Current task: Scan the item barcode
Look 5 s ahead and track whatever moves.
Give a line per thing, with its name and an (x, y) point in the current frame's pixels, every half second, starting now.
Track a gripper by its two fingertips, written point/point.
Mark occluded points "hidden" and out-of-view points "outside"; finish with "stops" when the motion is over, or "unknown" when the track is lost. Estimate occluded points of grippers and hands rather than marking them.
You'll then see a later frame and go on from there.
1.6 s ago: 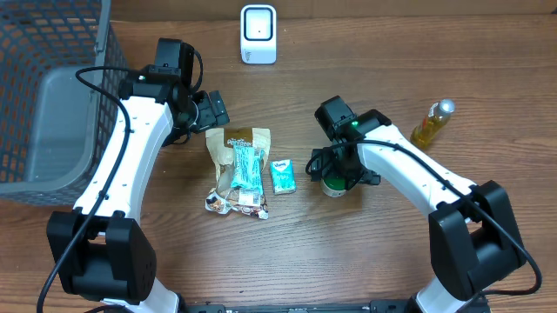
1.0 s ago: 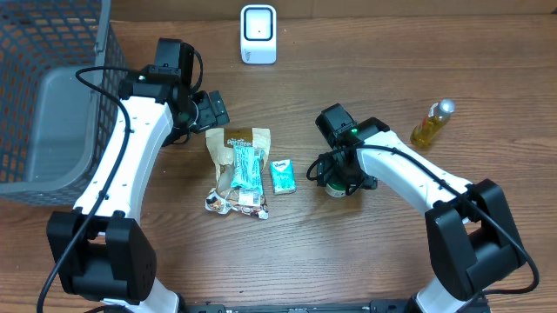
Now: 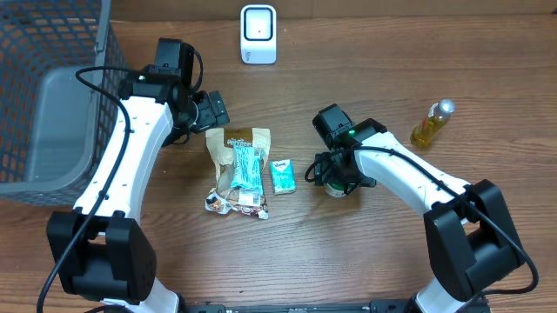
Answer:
white jar with green lid: (336, 182) (337, 182) (337, 182) (338, 182) (338, 182) (341, 184) (320, 197) (306, 204) (297, 209) stops
robot's right gripper: (324, 178)/(358, 180) (326, 179)/(356, 180) (325, 180)/(357, 181) (329, 180)/(353, 181) (329, 180)/(353, 181) (333, 185)/(357, 186) (306, 191)/(330, 196) (289, 202)/(312, 211) (282, 204)/(305, 216) (284, 203)/(306, 218) (281, 202)/(301, 219)

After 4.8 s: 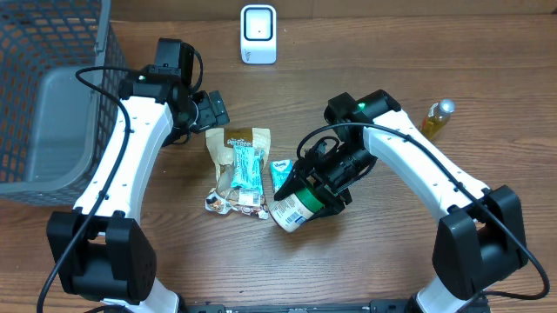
white jar with green lid: (296, 209) (296, 209) (296, 209) (296, 209) (296, 209) (297, 209) (298, 191) (300, 167) (302, 71) hidden hidden
robot's right gripper: (281, 202)/(302, 218) (281, 202)/(301, 219) (281, 202)/(301, 219) (281, 202)/(301, 219) (281, 202)/(301, 219) (281, 203)/(302, 221) (282, 198)/(302, 213) (285, 162)/(306, 169) (293, 74)/(317, 78) outside outside

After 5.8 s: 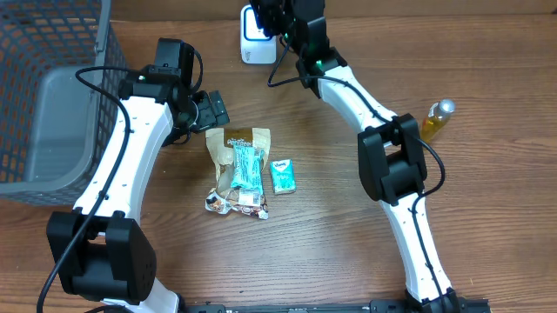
white jar with green lid: (266, 7) (266, 11) (292, 46) (334, 100) (376, 154) stops
robot's right gripper: outside (257, 13)/(276, 9) (276, 12)/(300, 10) (341, 128)/(366, 129) (363, 152)/(387, 155) (362, 152)/(395, 155) (363, 125)/(405, 129) (318, 128)/(348, 133) (286, 179)/(305, 178) (281, 189)/(281, 189) (277, 187)/(277, 187)

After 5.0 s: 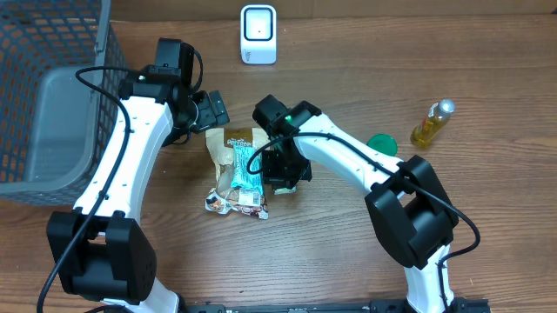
small teal tissue pack: (282, 177) (285, 177) (301, 175) (312, 173) (312, 172) (312, 173) (307, 177) (304, 182) (303, 187) (302, 191) (302, 197)
robot's right gripper: (277, 187)/(277, 187) (282, 189)/(282, 189) (305, 189)/(306, 189) (300, 160)/(300, 160) (336, 133)/(336, 133) (328, 154)/(328, 154) (317, 160)/(318, 160) (303, 169)/(304, 169) (297, 174)/(298, 174) (298, 179)/(300, 179) (294, 183)/(297, 183)

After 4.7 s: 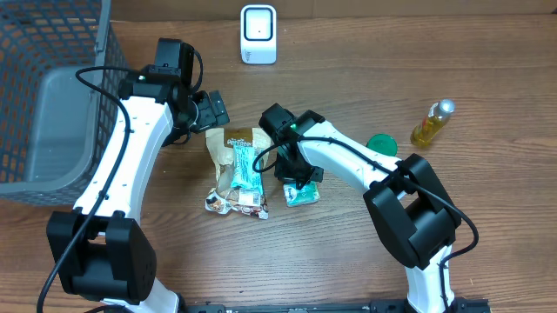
small teal tissue pack: (301, 193) (302, 200) (305, 206) (305, 208) (304, 208) (301, 206) (290, 197) stops
robot's right gripper: (297, 179)/(299, 179) (296, 188)/(298, 188) (296, 197)/(296, 197) (316, 203)/(316, 203) (313, 224)/(313, 224) (320, 216)/(320, 216) (307, 199)/(309, 199) (290, 191)/(306, 191) (290, 193)/(303, 193) (292, 195)/(301, 195) (292, 197)/(301, 198)

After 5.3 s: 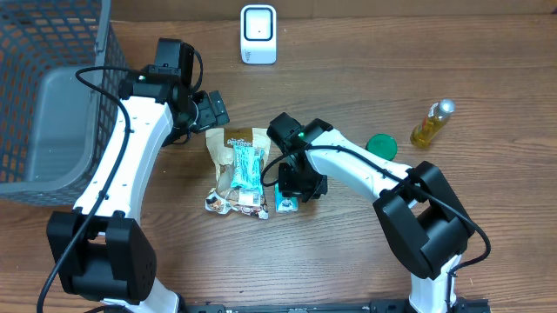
small teal tissue pack: (286, 196) (286, 196) (286, 196) (280, 195) (275, 196) (273, 198) stops
robot's right gripper: (291, 197)/(303, 198) (291, 197)/(298, 197) (293, 197)/(293, 197) (290, 200)/(290, 200) (279, 193)/(279, 193) (281, 198)/(281, 198) stops

